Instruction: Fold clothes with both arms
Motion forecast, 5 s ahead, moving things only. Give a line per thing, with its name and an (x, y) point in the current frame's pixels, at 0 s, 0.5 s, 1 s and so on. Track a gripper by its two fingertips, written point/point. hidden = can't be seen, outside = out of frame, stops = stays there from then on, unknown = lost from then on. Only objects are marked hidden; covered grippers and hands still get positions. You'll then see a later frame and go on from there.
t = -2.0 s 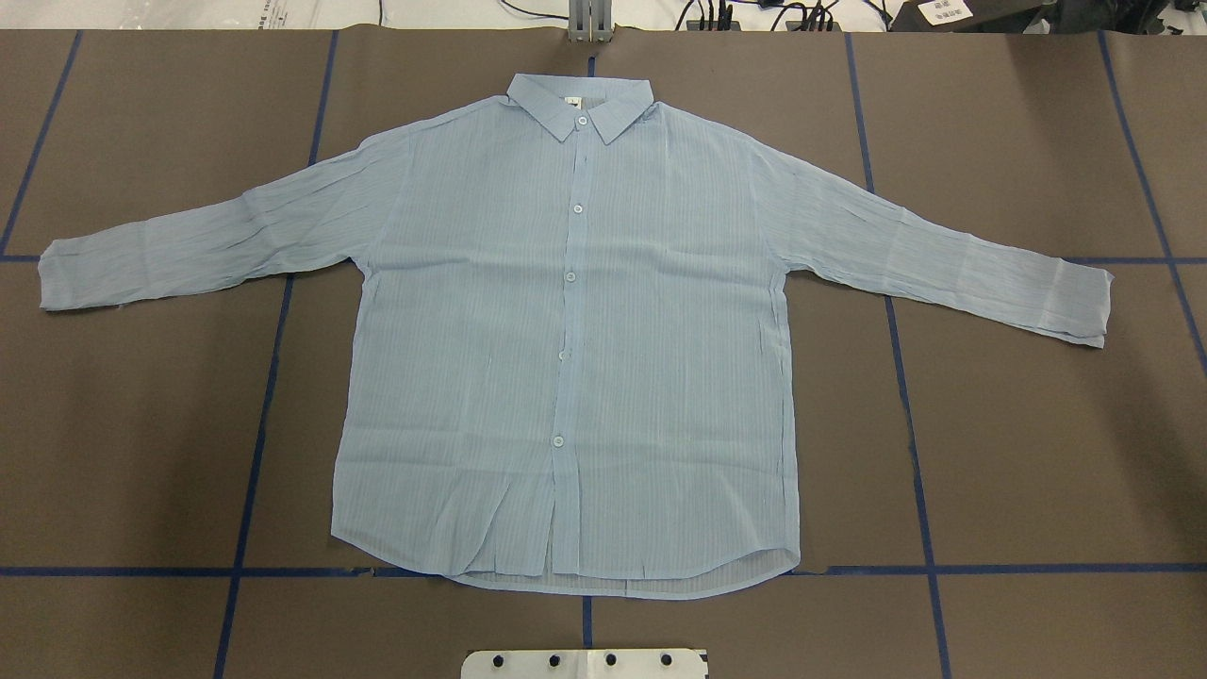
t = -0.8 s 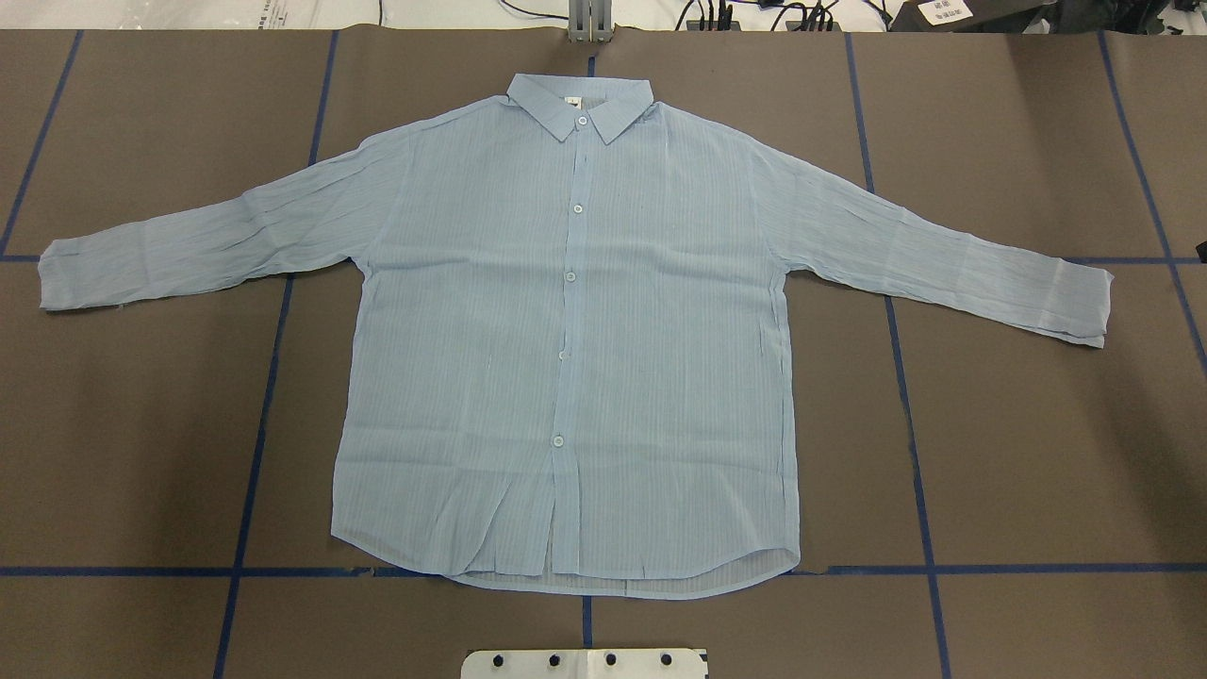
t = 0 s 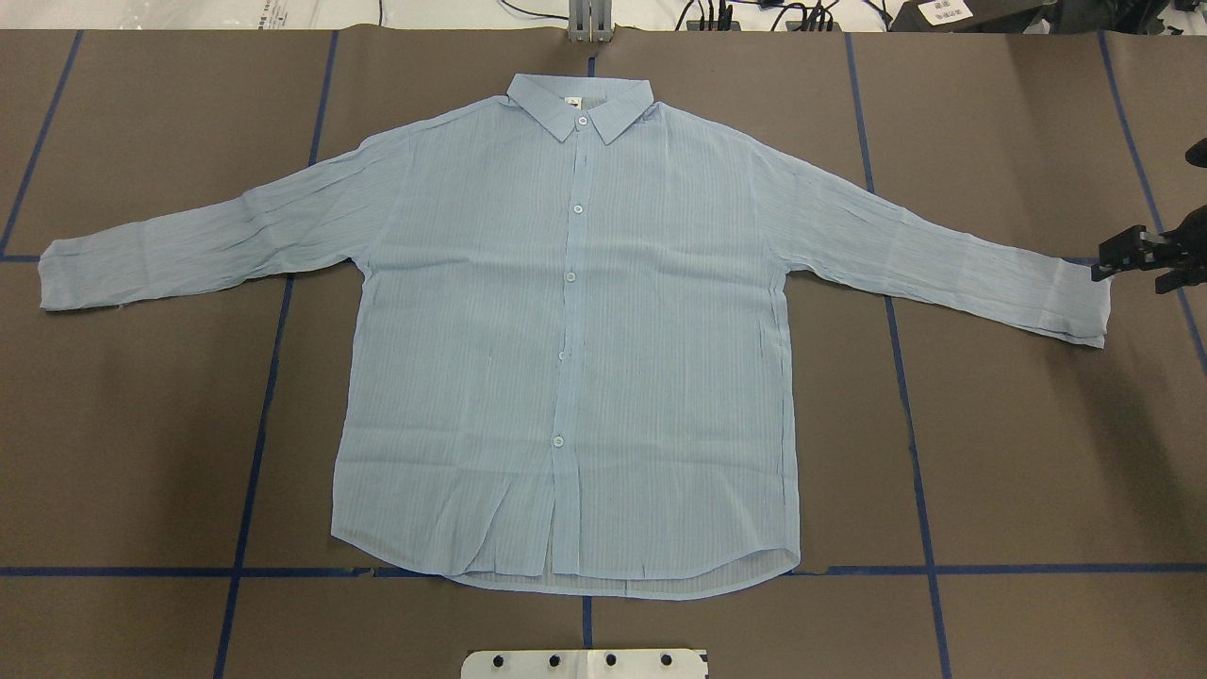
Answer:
light blue button-up shirt: (571, 328) (571, 328) (571, 328) (571, 328) (571, 328) (569, 328) (566, 328) (561, 329) (547, 330) (534, 334) (533, 334)
robot's right gripper: (1094, 273)/(1155, 285) (1085, 268)/(1136, 277) (1087, 273)/(1134, 282) (1077, 266)/(1123, 275) (1077, 270)/(1120, 278) (1094, 279)/(1095, 279) (1057, 256)/(1057, 256) (934, 234)/(935, 234) (734, 182)/(735, 183) (546, 165)/(547, 165) (483, 176)/(484, 177)

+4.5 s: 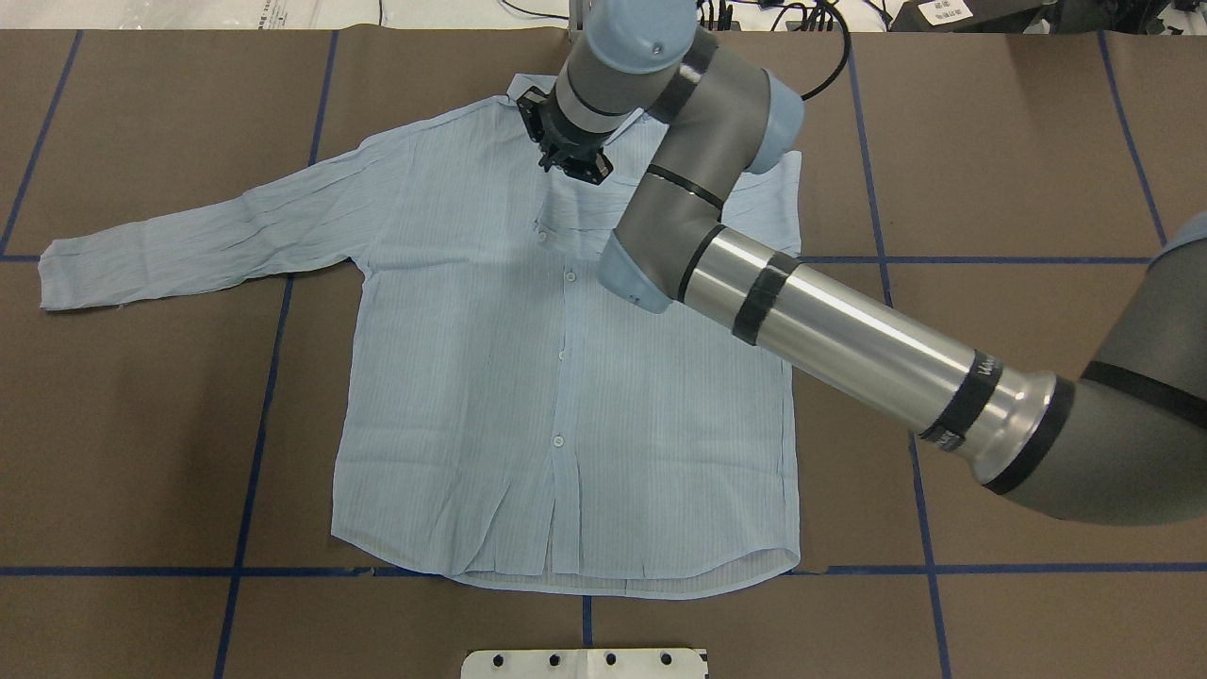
robot's left gripper: outside outside outside outside/(22, 232) (26, 239)/(81, 242) (46, 256)/(98, 260) (39, 258)/(89, 262) (46, 260)/(84, 263) (77, 244)/(79, 244) (127, 192)/(127, 192) (305, 191)/(305, 191)
robot's right gripper: (548, 165)/(549, 165) (483, 176)/(484, 177) (458, 167)/(488, 196) (456, 147)/(508, 200) (499, 145)/(551, 198) (514, 147)/(564, 200) (512, 147)/(563, 201) (513, 147)/(564, 201) (518, 149)/(568, 203) (542, 148)/(592, 201) (644, 156)/(695, 204)

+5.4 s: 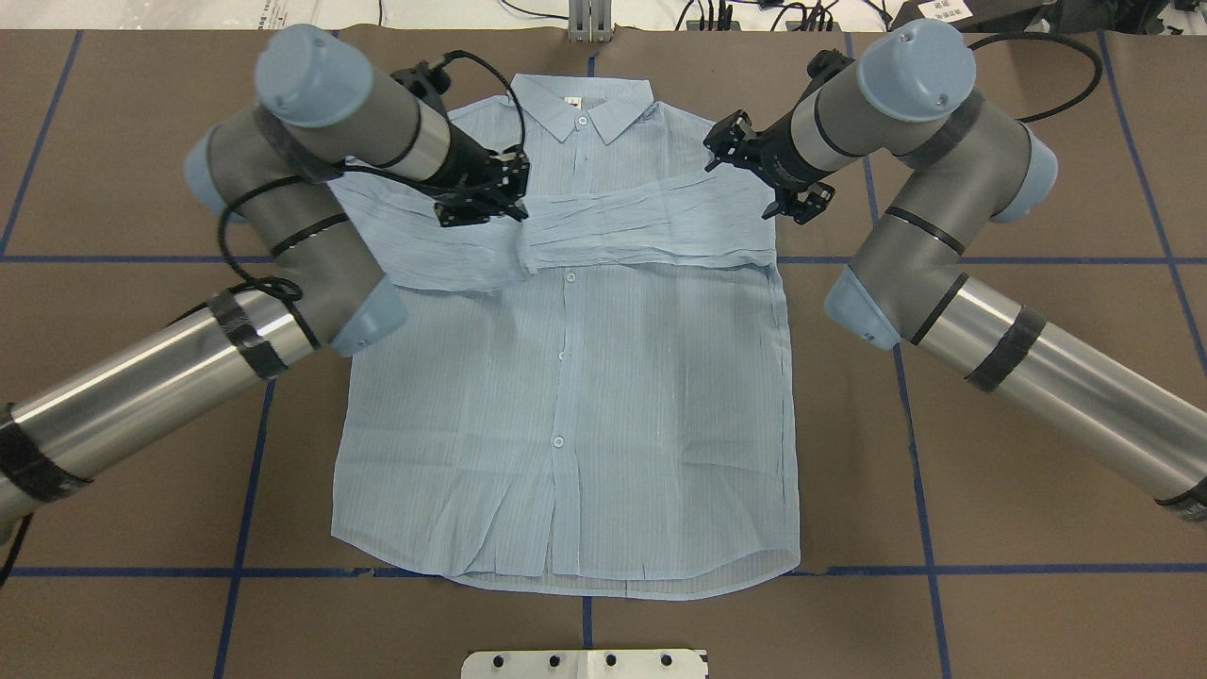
robot's left gripper: (531, 213)/(531, 213) (627, 231)/(627, 231) (632, 239)/(660, 221) (596, 256)/(652, 219) (511, 287)/(569, 246) (486, 294)/(542, 253) (471, 294)/(527, 253) stops
robot's right gripper: (715, 169)/(767, 211) (767, 184)/(821, 224) (778, 188)/(831, 227) (738, 234)/(793, 270) (717, 350)/(778, 383) (714, 462)/(770, 495) (740, 506)/(794, 540) (756, 518)/(803, 548) (766, 524)/(808, 551) (768, 528)/(809, 555) (775, 534)/(808, 555)

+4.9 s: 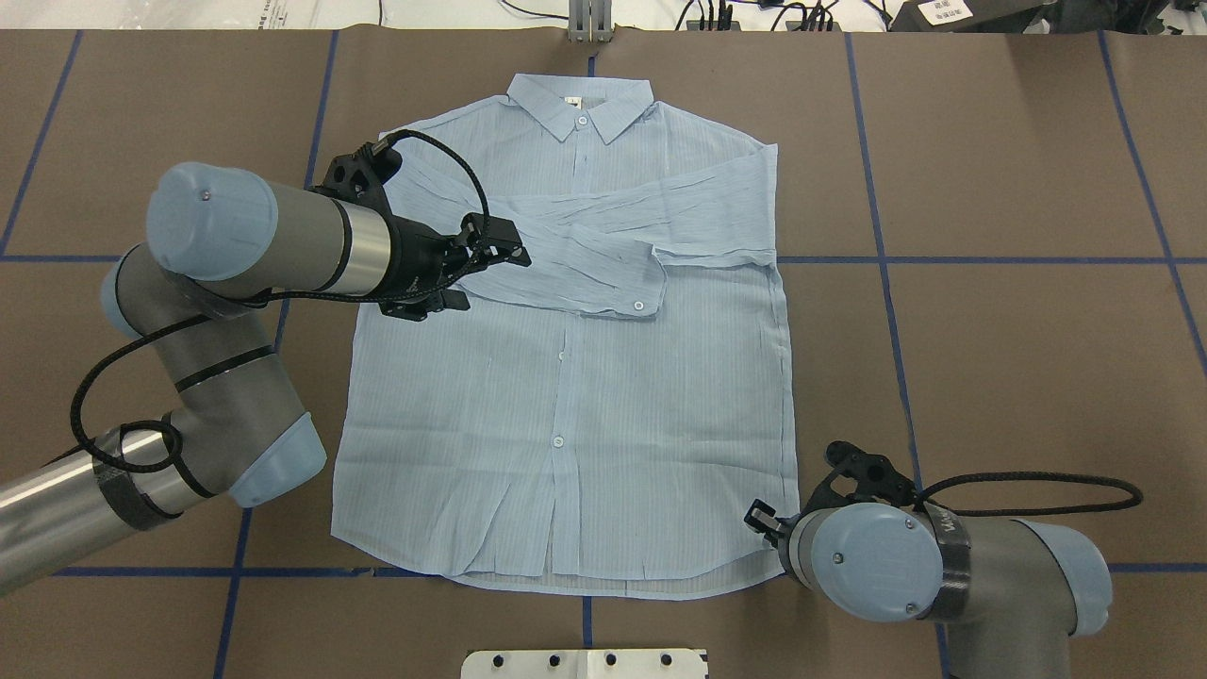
light blue button-up shirt: (571, 347) (571, 347) (571, 347) (571, 347) (571, 347) (571, 347) (571, 347) (573, 353) (575, 345) (574, 306) (573, 267)
robot's left gripper: (471, 298)/(526, 258) (468, 299)/(524, 259) (438, 368)/(494, 335) (358, 451)/(418, 425) (325, 492)/(388, 467) (326, 528)/(380, 503) (349, 524)/(360, 518) (361, 527)/(362, 527) (364, 545)/(365, 544) (356, 414)/(357, 414) (359, 258)/(360, 258)
robot's right gripper: (773, 532)/(811, 557) (789, 545)/(789, 545) (784, 546)/(784, 546) (783, 548)/(784, 548) (783, 548)/(783, 548) (783, 548)/(783, 549) (780, 548)/(781, 548) (782, 544)/(782, 544) (827, 527)/(827, 527) (825, 434)/(825, 435) (807, 304)/(807, 305)

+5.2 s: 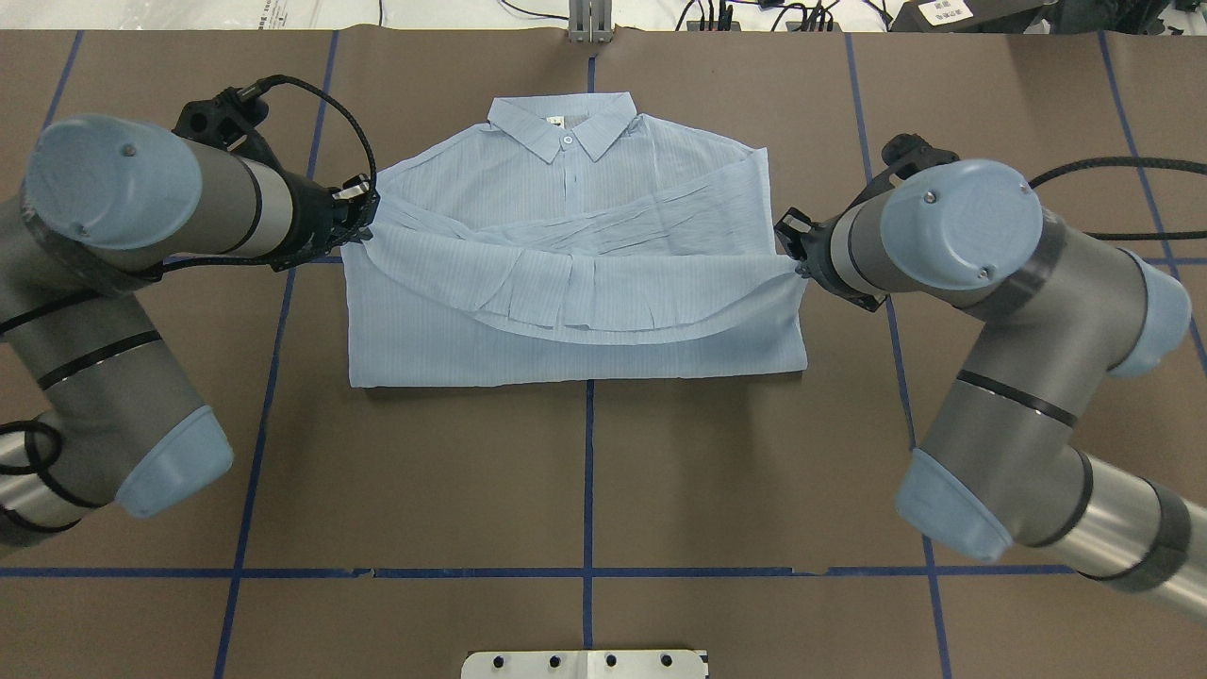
light blue button-up shirt: (573, 255) (573, 244) (570, 237) stops
robot's left gripper: (367, 229)/(367, 229) (386, 190)/(386, 189) (383, 184)/(383, 183) (379, 181)/(379, 181) (374, 172)/(375, 171) (364, 161)/(366, 160) (338, 143)/(360, 124) stops
robot's right gripper: (803, 265)/(803, 265) (773, 193)/(773, 194) (766, 153)/(766, 154) (758, 149)/(758, 149) (757, 150)/(757, 150) (747, 145)/(765, 159) (753, 176)/(801, 215) (756, 252)/(807, 293) (758, 277)/(805, 314) (787, 315)/(790, 317) (810, 360)/(810, 360)

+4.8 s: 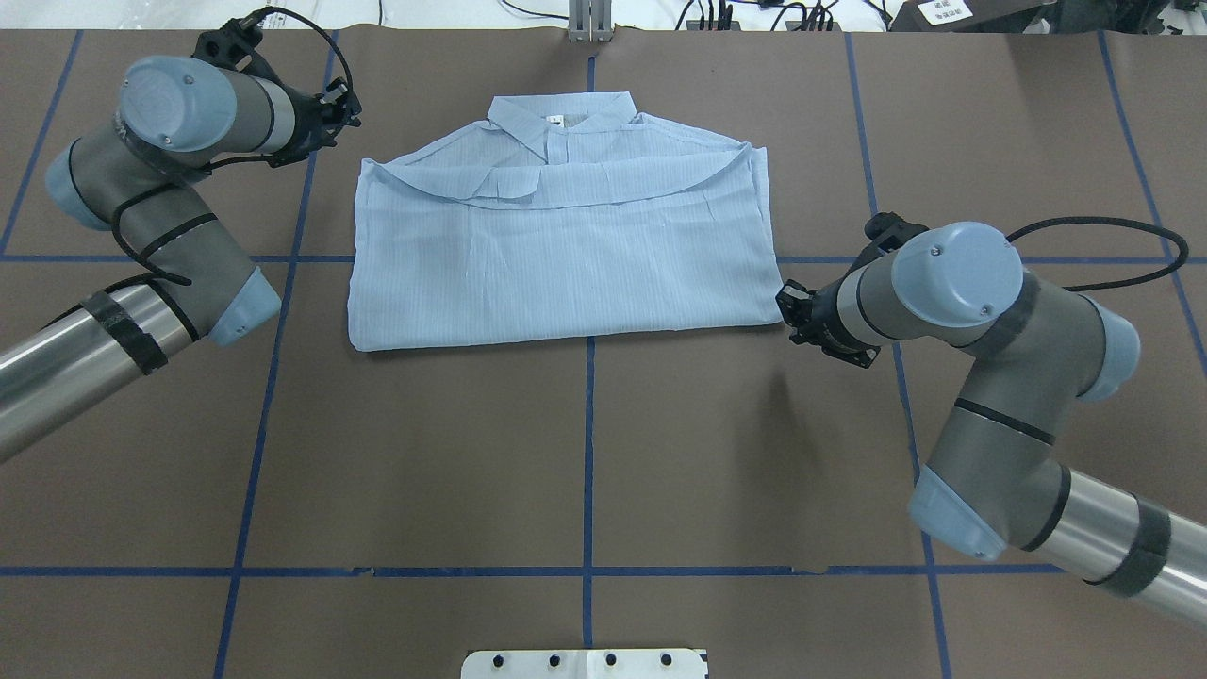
light blue button-up shirt: (570, 230) (570, 230) (570, 230) (570, 230) (570, 230) (600, 268) (666, 372) (702, 456) (718, 492) stops
robot's left gripper: (336, 139)/(359, 120) (337, 139)/(359, 120) (337, 139)/(359, 120) (337, 139)/(359, 121) (335, 141)/(357, 122) (335, 141)/(357, 122) (339, 140)/(361, 121) (362, 173)/(386, 153) (433, 350)/(461, 323) (459, 443)/(493, 411) (481, 456)/(513, 427)
robot's right gripper: (798, 337)/(798, 337) (798, 355)/(801, 357) (768, 300)/(799, 328) (764, 292)/(793, 318) (780, 307)/(781, 308) (803, 345)/(803, 345) (826, 566)/(827, 567) outside outside (777, 545)/(840, 602) (764, 424)/(819, 481)

